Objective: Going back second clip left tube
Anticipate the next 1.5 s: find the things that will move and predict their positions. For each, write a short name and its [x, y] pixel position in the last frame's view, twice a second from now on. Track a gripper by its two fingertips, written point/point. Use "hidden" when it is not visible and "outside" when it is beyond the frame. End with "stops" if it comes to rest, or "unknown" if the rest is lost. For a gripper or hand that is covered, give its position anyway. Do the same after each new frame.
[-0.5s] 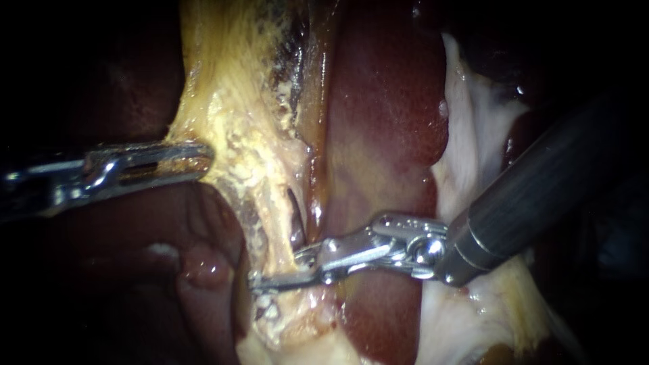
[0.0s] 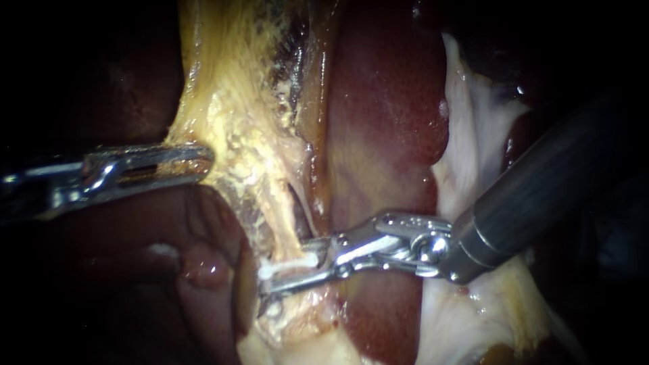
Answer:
yellow gallbladder with ducts: [259, 133] [258, 133] [260, 133] [278, 134]
left gripper: [214, 158]/[211, 169] [214, 159]/[211, 170] [217, 158]/[214, 169] [253, 160]/[249, 171]
right gripper: [263, 259]/[261, 290] [293, 238]/[311, 291] [358, 176]/[370, 247] [369, 170]/[382, 242]

